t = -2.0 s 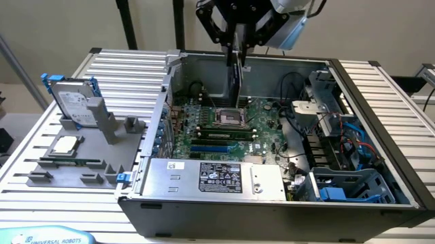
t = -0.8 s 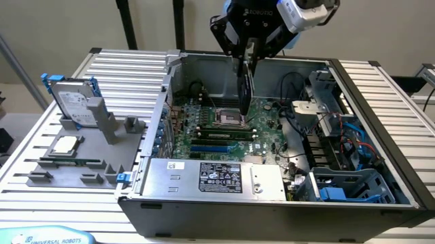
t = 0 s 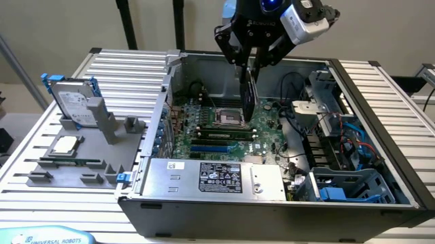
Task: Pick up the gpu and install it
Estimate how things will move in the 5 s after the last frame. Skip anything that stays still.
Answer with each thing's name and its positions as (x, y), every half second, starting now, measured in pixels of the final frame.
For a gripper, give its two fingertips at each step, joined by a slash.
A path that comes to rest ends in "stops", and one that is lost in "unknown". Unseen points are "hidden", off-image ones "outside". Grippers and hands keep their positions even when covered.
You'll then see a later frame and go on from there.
gripper: (252, 81)/(243, 81) (253, 86)/(244, 85) (253, 87)/(244, 87) (253, 87)/(244, 87) (253, 87)/(244, 87) (253, 87)/(244, 87) (253, 88)/(244, 88) (252, 89)/(243, 90) (251, 90)/(243, 91) (250, 91)/(242, 93) (249, 93)/(242, 95)

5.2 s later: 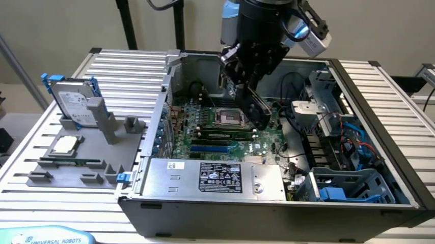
graphics card: (247, 102) (246, 102) (246, 103) (245, 104) (244, 105) (242, 106) (241, 108) (240, 109) (239, 110) (238, 112) (238, 114)
gripper: (249, 93)/(242, 96) (248, 95)/(241, 98) (247, 96)/(241, 99) (246, 97)/(241, 101) (245, 99)/(241, 103) (245, 100)/(241, 105) (244, 102)/(240, 107) (243, 104)/(240, 109) (242, 106)/(240, 112) (241, 108)/(240, 114) (241, 110)/(240, 116)

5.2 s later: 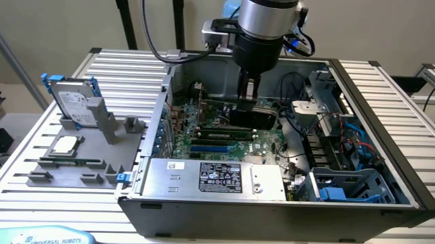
graphics card: (238, 115) (235, 117) (230, 121) (226, 125) (222, 129) (216, 130) (211, 130) (211, 131) stops
gripper: (240, 110)/(240, 116) (237, 113)/(237, 118) (233, 116)/(233, 122) (229, 121)/(229, 127) (225, 125)/(224, 131) (217, 126)/(216, 132) (214, 126)/(214, 132) (214, 126)/(214, 133) stops

